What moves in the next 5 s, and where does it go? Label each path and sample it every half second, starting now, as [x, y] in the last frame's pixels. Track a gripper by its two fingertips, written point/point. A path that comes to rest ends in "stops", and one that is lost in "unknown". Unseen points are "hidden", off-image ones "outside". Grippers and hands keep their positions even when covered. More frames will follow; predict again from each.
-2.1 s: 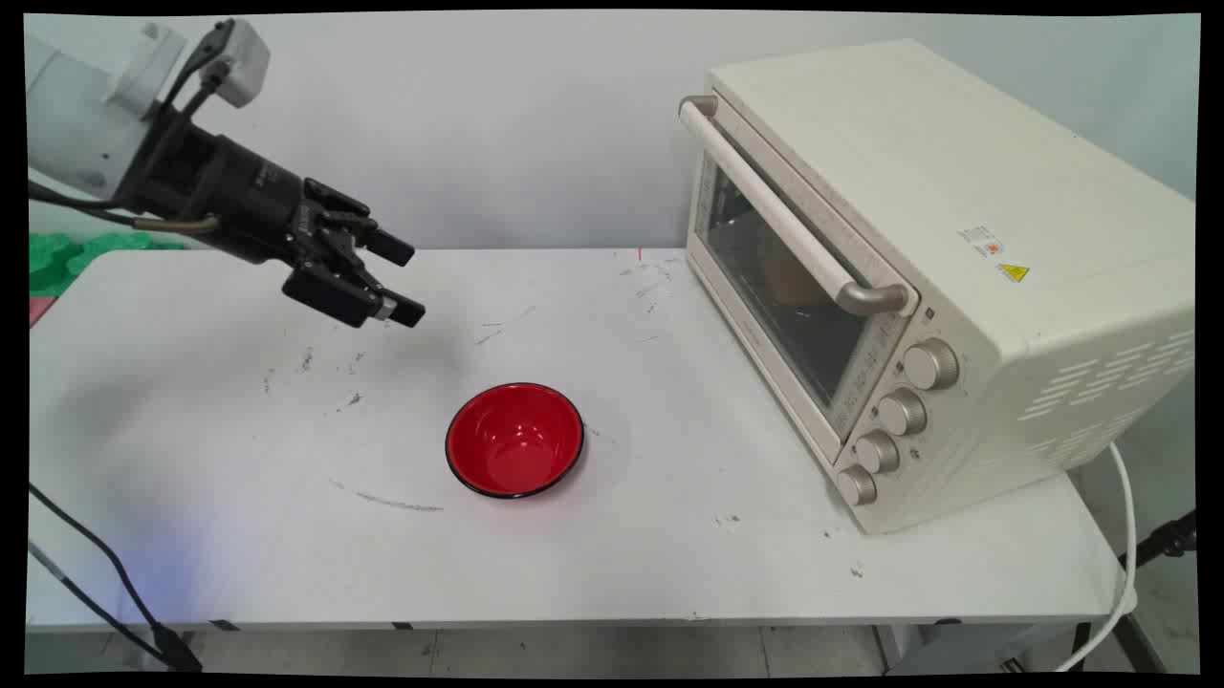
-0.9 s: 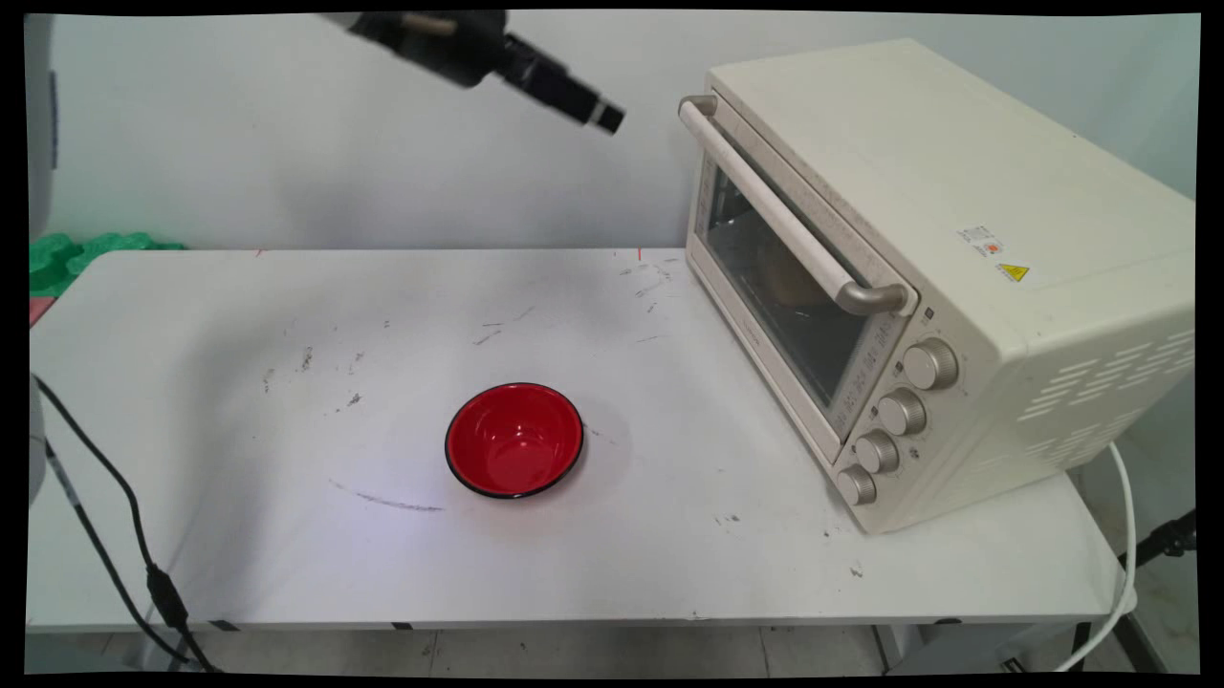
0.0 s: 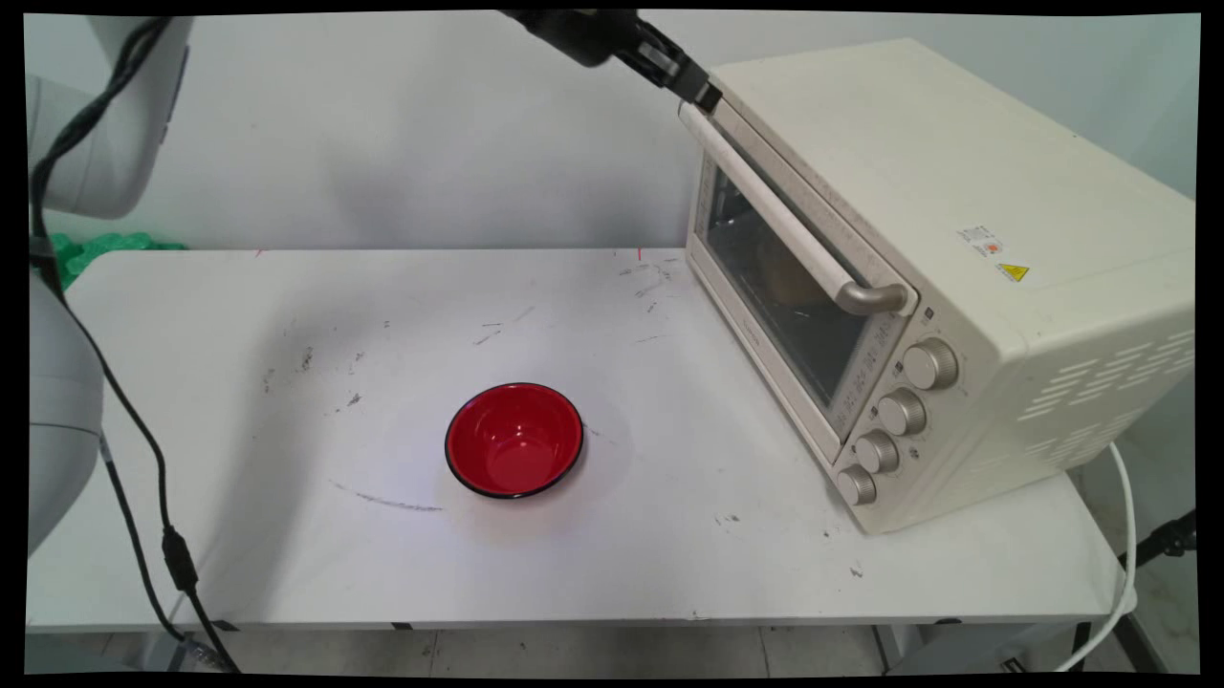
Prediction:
toaster oven glass door with handle: [784, 268] [784, 268] [784, 268] [781, 269] [775, 271] [762, 277] [748, 284] [735, 289] [719, 297] [708, 304] [738, 289]
black robot gripper: [712, 105]/[717, 96] [742, 128]/[748, 119] [758, 151]/[766, 141] [758, 169]/[767, 160] [752, 188]/[762, 178] [730, 208]/[740, 198] [705, 230]/[715, 221] [681, 248]/[690, 238] [654, 267]/[663, 258] [622, 280]/[632, 268] [602, 291]/[612, 279]

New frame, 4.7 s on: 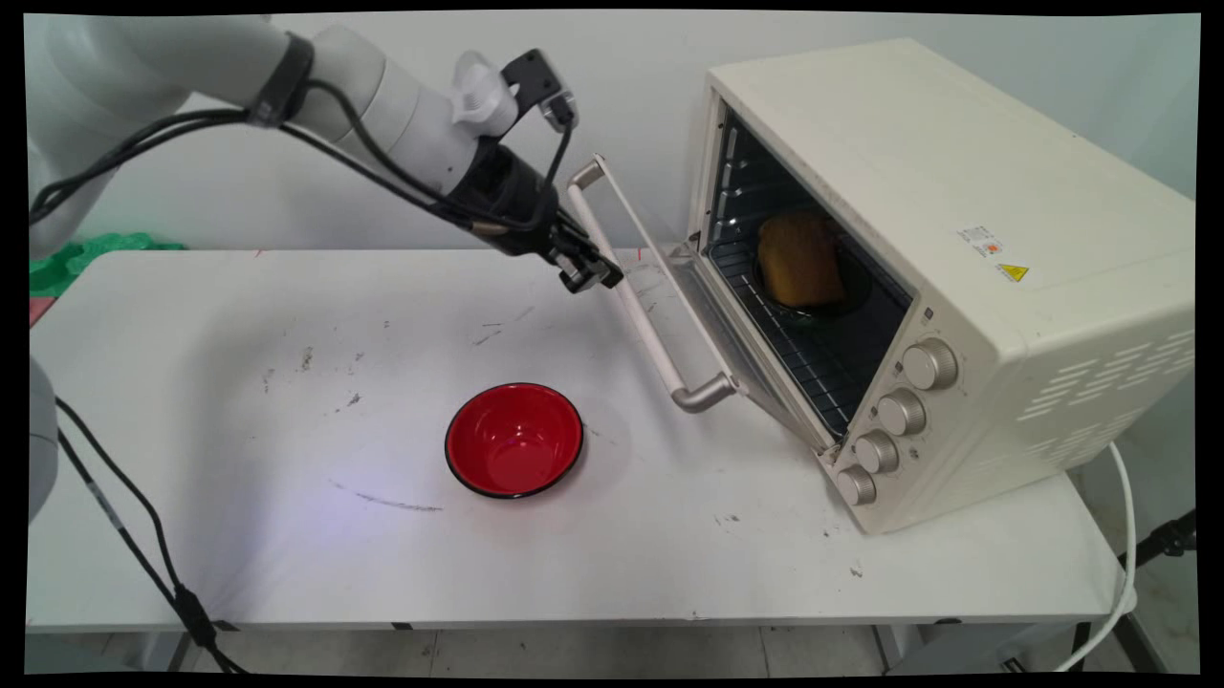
toaster oven glass door with handle: [708, 304] [765, 275] [784, 268] [784, 268] [784, 268] [784, 268] [784, 268] [783, 268] [779, 270] [765, 276] [751, 283]
black robot gripper: [612, 285]/[622, 273] [594, 296]/[604, 284] [614, 268]/[624, 256] [670, 185]/[679, 174] [698, 169]/[708, 157] [724, 157]/[734, 146] [747, 153]/[756, 142] [756, 168]/[765, 158] [758, 184]/[767, 173] [732, 202]/[742, 192] [706, 221]/[716, 211]

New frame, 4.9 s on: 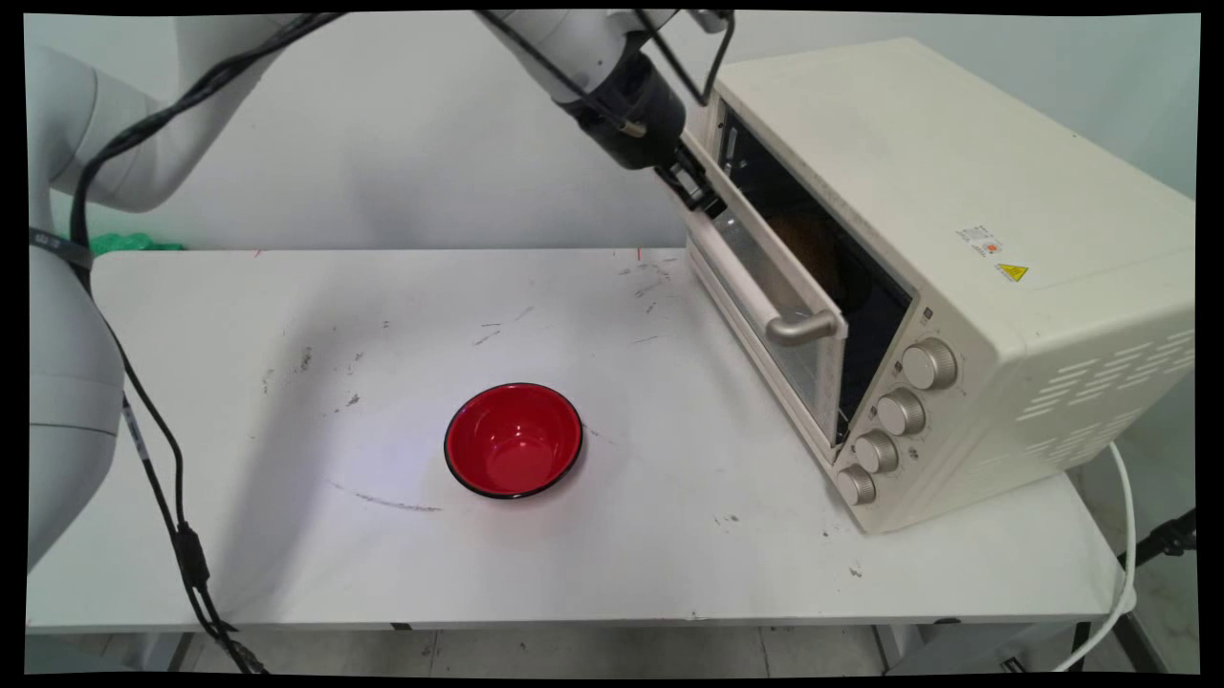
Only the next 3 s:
toaster oven glass door with handle: [755, 281] [740, 288] [725, 295] [709, 303] [697, 313] [689, 322] [683, 329]
black robot gripper: [713, 216]/[723, 206] [687, 236]/[697, 226] [661, 256]/[670, 245] [639, 278]/[649, 269] [618, 297]/[627, 288] [600, 309]/[610, 299] [587, 317]/[597, 306]

